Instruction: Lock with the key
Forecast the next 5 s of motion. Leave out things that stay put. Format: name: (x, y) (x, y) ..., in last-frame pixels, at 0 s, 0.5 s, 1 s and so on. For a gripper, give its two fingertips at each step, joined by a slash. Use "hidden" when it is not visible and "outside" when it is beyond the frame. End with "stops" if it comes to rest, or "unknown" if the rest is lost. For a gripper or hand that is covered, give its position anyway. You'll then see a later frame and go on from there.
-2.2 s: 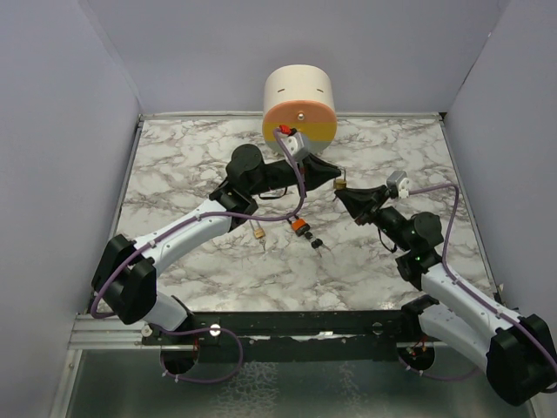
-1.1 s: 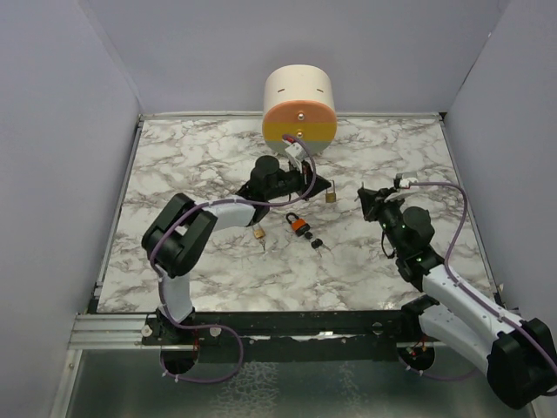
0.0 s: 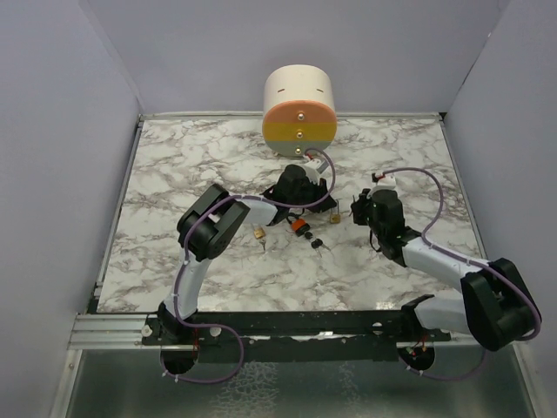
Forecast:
small silver keys: (352, 206) (346, 215) (346, 222) (346, 222) (346, 222) (346, 222) hidden hidden hidden hidden hidden
robot's left gripper: (334, 202)/(336, 204) (328, 202)/(337, 206) (327, 199)/(337, 204) (321, 182)/(332, 188) (296, 174)/(308, 179) (275, 179)/(287, 184) (268, 177)/(282, 181) stops
robot's right gripper: (354, 204)/(355, 204) (347, 218)/(349, 218) (343, 216)/(352, 216) (339, 197)/(367, 199) (327, 197)/(349, 190) (308, 209)/(322, 200) (303, 217)/(315, 210) (299, 226)/(310, 219) (290, 229)/(300, 222) (293, 227)/(307, 218) (295, 229)/(311, 219)

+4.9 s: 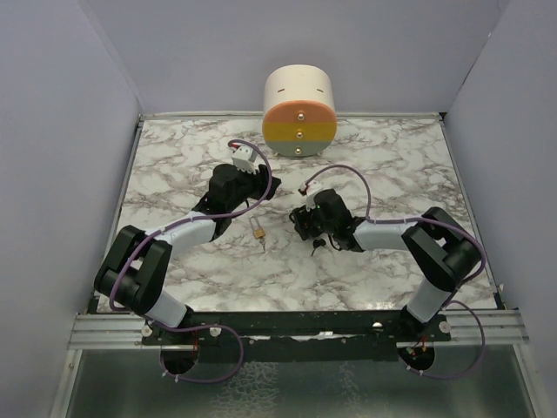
orange padlock: (299, 223) (299, 221) (302, 218) (313, 206) (321, 194) (321, 194) (317, 203) (316, 207) stops
robot's left gripper: (266, 176)/(280, 179) (267, 176)/(280, 179) (267, 173)/(280, 177) (273, 171)/(284, 177) (287, 179)/(289, 188) (297, 179)/(297, 196) (301, 177)/(301, 194) (306, 182)/(305, 196) (306, 188)/(305, 200) (306, 192)/(306, 198) (307, 193)/(306, 202)
robot's right gripper: (296, 228)/(311, 219) (297, 226)/(309, 220) (298, 222)/(307, 217) (308, 211)/(318, 205) (316, 198)/(326, 191) (316, 200)/(325, 190) (311, 211)/(319, 200) stops

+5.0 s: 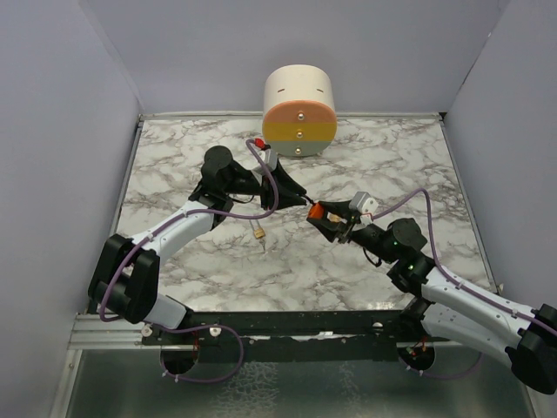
orange padlock: (315, 208) (316, 207) (317, 205) (315, 195) (308, 193) (303, 196) stops
black-headed keys: hidden hidden hidden (325, 212) (313, 212) (309, 212) (308, 209) (309, 211) (310, 210) (308, 211) (307, 214)
robot's left gripper: (307, 193)/(306, 202) (307, 197)/(307, 198) (308, 194)/(308, 195) (308, 180)/(308, 181) (302, 184)/(302, 185) (297, 188)/(296, 189) stops
robot's right gripper: (309, 215)/(317, 203) (309, 214)/(317, 202) (308, 213)/(318, 198) (312, 211)/(335, 181) (313, 210)/(336, 177) (298, 217)/(317, 185) (288, 215)/(303, 181) (296, 210)/(302, 185) (292, 214)/(295, 192) (291, 211)/(293, 194) (291, 207)/(292, 198)

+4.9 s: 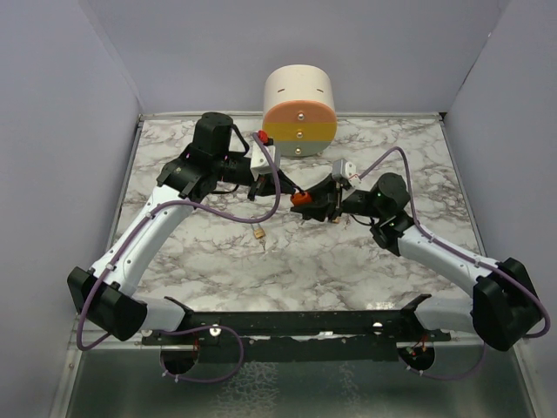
orange padlock: (300, 197) (300, 197) (305, 191) (309, 189) (311, 188) (314, 187) (319, 185) (319, 183) (324, 177) (323, 178) (320, 181)
black-headed keys: (307, 214) (305, 214) (309, 207) (312, 206) (314, 206) (316, 205) (322, 203) (322, 201) hidden (323, 197) (320, 199)
robot's left gripper: (296, 188)/(296, 189) (296, 189)/(296, 190) (303, 184)/(303, 186) (308, 181)/(307, 182) (310, 181)/(310, 182) (312, 181)/(312, 182) (317, 180)/(317, 181) (318, 179)/(318, 180) (324, 173)/(324, 174) (325, 173)/(325, 175) (324, 179)/(324, 181)
robot's right gripper: (291, 207)/(292, 198) (291, 205)/(293, 196) (295, 197)/(298, 188) (299, 193)/(303, 184) (300, 194)/(303, 186) (302, 193)/(305, 185) (307, 191)/(311, 182) (308, 188)/(312, 179) (311, 177)/(316, 169) (309, 180)/(314, 172) (305, 188)/(308, 179)

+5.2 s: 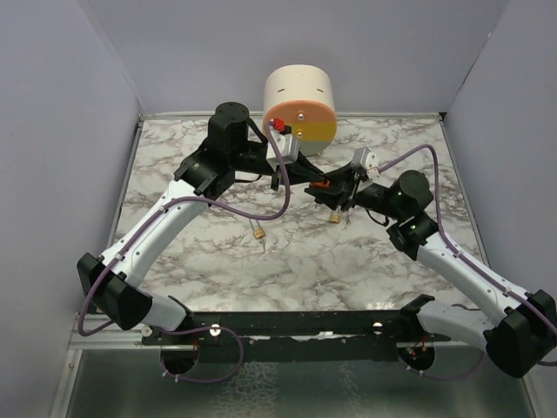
orange padlock: (319, 182) (320, 181) (321, 177) (324, 175) (326, 180) (323, 173) (305, 161) (293, 155) (298, 172) (303, 189) (304, 191)
black-headed keys: (319, 199) (318, 198) (319, 194) (321, 192) (325, 203) (323, 194) (309, 182) (290, 171) (301, 187) (307, 206) (306, 207)
robot's left gripper: (324, 177)/(324, 179) (324, 175)/(324, 176) (326, 174)/(326, 175) (329, 171)/(329, 172) (325, 176)/(325, 177) (324, 162)/(324, 164) (302, 153)/(302, 154) (292, 146)/(293, 147) (301, 163)/(302, 164) (305, 178)/(305, 179) (305, 181)/(305, 182)
robot's right gripper: (304, 188)/(308, 179) (304, 188)/(307, 179) (307, 179)/(311, 170) (308, 176)/(313, 167) (310, 186)/(315, 179) (310, 176)/(314, 168) (309, 174)/(325, 145) (306, 186)/(325, 167) (308, 216)/(324, 198) (310, 209)/(318, 197) (306, 211)/(313, 196)

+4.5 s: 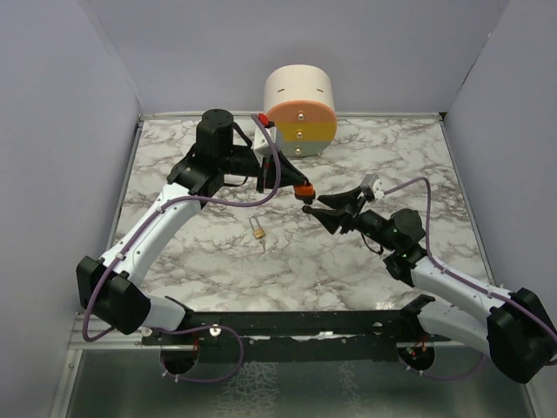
orange padlock: (304, 190) (304, 191) (305, 193) (305, 191) (305, 179) (301, 169) (289, 206) (289, 214) stops
black-headed keys: (307, 207) (306, 207) (305, 211) (305, 209) (306, 214) (312, 221) (316, 213) (308, 216) (306, 220) (307, 224) (307, 224)
robot's left gripper: (305, 179)/(305, 180) (305, 181)/(305, 182) (305, 183)/(305, 184) (307, 181)/(307, 182) (304, 160)/(304, 161) (299, 154)/(300, 154) (291, 198)/(291, 198) (291, 204)/(292, 205) (286, 202)/(289, 205) (283, 188)/(289, 193) (276, 172)/(283, 178)
robot's right gripper: (310, 209)/(318, 197) (305, 212)/(313, 196) (303, 206)/(308, 194) (303, 201)/(304, 199) (305, 214)/(306, 212) (313, 213)/(314, 211) (314, 208)/(316, 207) (305, 212)/(306, 211) (302, 213)/(303, 212) (299, 210)/(309, 207) (299, 183)/(323, 171)

